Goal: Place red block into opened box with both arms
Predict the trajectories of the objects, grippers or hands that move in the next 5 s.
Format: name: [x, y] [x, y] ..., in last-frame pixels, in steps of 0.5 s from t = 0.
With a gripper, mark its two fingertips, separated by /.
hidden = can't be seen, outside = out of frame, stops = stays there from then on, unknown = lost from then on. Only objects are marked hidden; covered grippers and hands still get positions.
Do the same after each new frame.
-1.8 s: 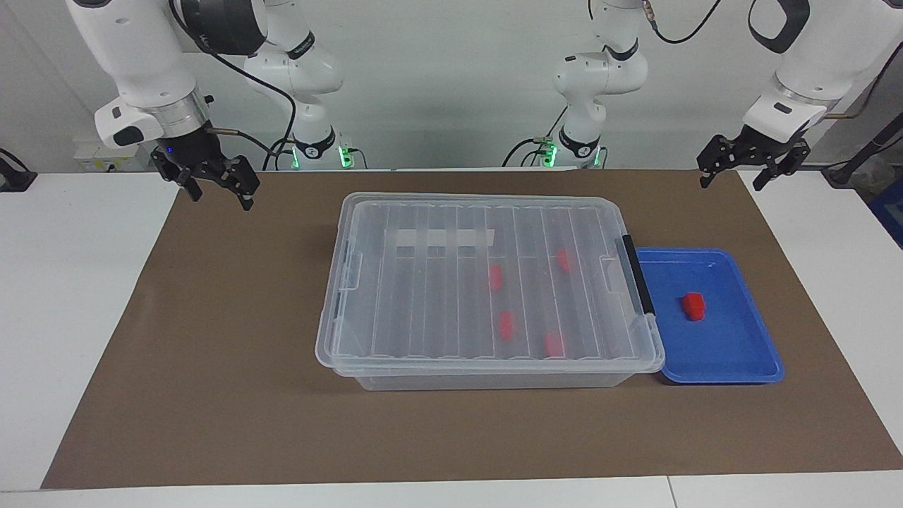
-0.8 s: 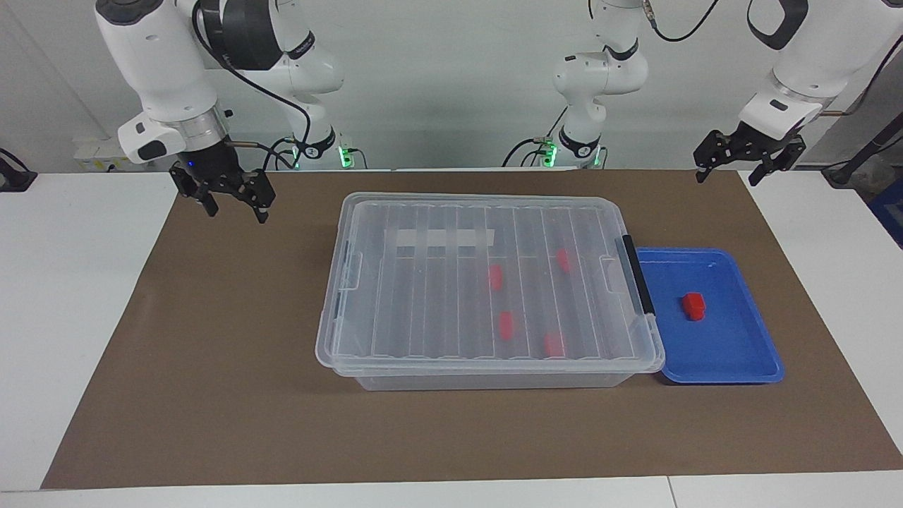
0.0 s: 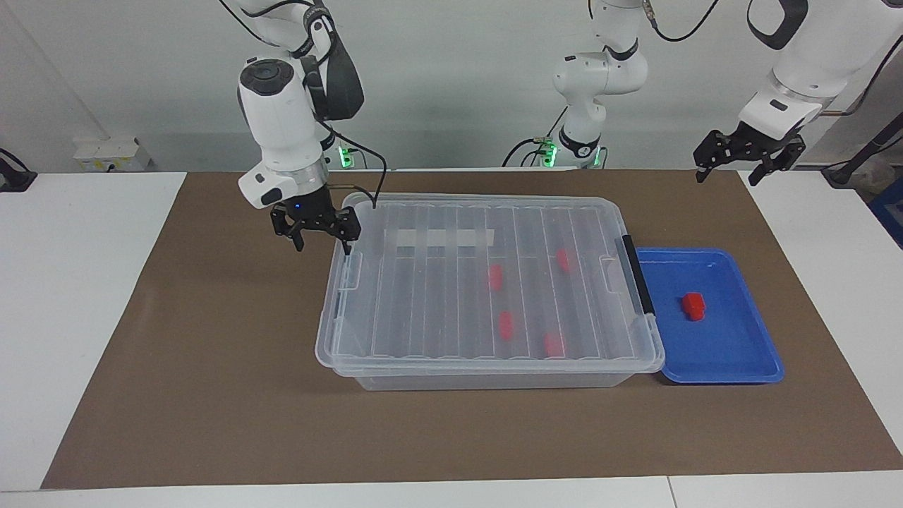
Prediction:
clear plastic lid: [488, 281] [488, 281] [445, 281] [403, 281] [370, 281] [360, 281] stops
left gripper: [299, 250]/[347, 254] [302, 247]/[348, 251] [259, 251]/[307, 250] [217, 254]/[266, 250] [187, 254]/[238, 249] [178, 253]/[230, 248] [193, 230]/[246, 231] [195, 204]/[248, 211] stops
right gripper: [700, 181]/[752, 183] [700, 181]/[752, 183] [700, 181]/[752, 183] [700, 181]/[752, 183] [700, 181]/[752, 183] [701, 181]/[753, 183] [712, 196]/[763, 197] [710, 257]/[758, 255] [687, 285]/[730, 285] [679, 294]/[720, 294] [674, 302]/[711, 302]

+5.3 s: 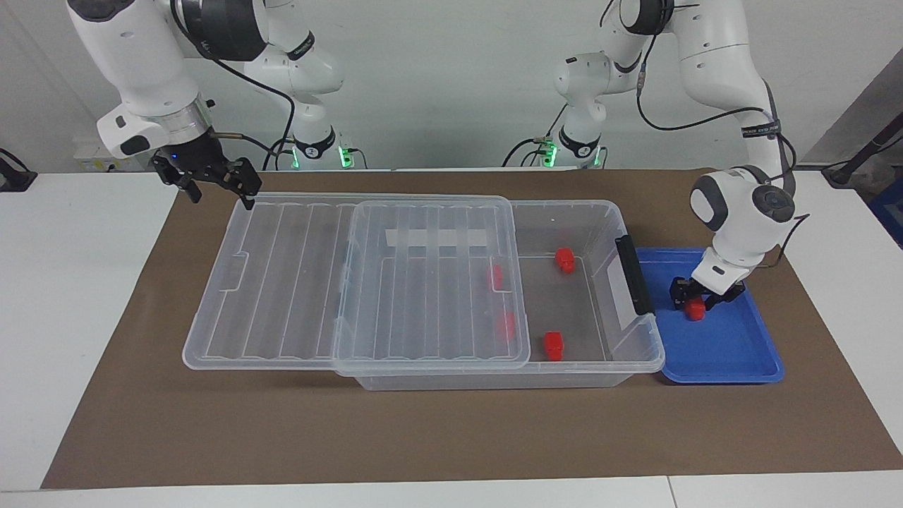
red block: [694, 306] [696, 303] [713, 270] [655, 256] [595, 271] [582, 284] [566, 293] [558, 300] stops
left gripper: [195, 202]/[248, 209] [194, 202]/[248, 209] [187, 201]/[240, 209] [174, 208]/[226, 216] [163, 219]/[210, 227] [153, 233]/[197, 240] [157, 243]/[180, 246] [166, 250]/[171, 250] [173, 255]/[177, 254] [181, 259]/[185, 257] [190, 271]/[195, 269]
right gripper: [679, 306]/[707, 306] [688, 305]/[705, 304] [704, 270]/[719, 268] [645, 259]/[658, 255] [584, 275]/[600, 268] [572, 290]/[588, 282] [558, 298]/[573, 291] [548, 305]/[565, 298] [544, 307]/[570, 298] [563, 293]/[578, 281] [650, 228]/[687, 217]

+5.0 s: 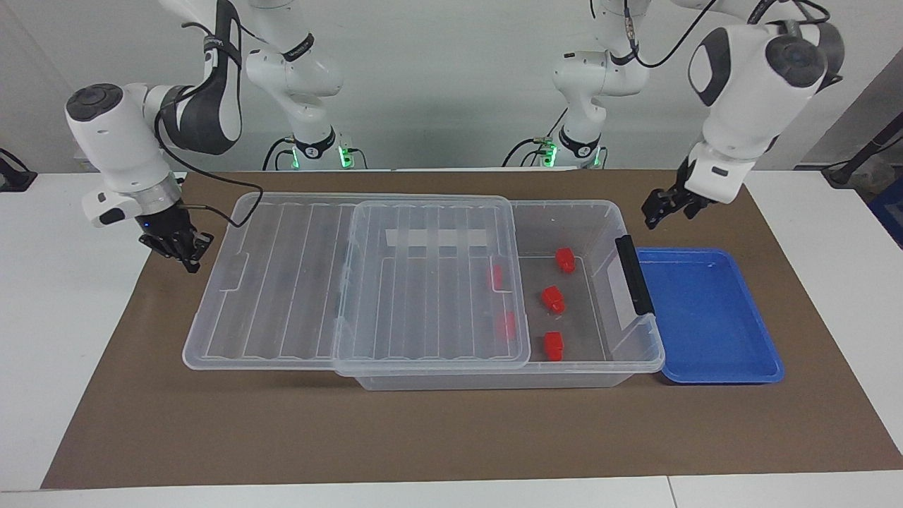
clear plastic lid: [363, 281] [392, 281] [444, 281] [481, 281] [491, 281] stops
left gripper: [190, 271]/[195, 270] [235, 271]/[239, 270] [288, 270]/[292, 267] [322, 265]/[326, 263] [330, 264]/[334, 262] [327, 264]/[332, 262] [280, 258]/[292, 258] [222, 232]/[257, 236] [186, 204]/[237, 213] stops
right gripper: [650, 227]/[689, 216] [678, 195]/[723, 189] [677, 190]/[725, 186] [678, 194]/[726, 188] stops

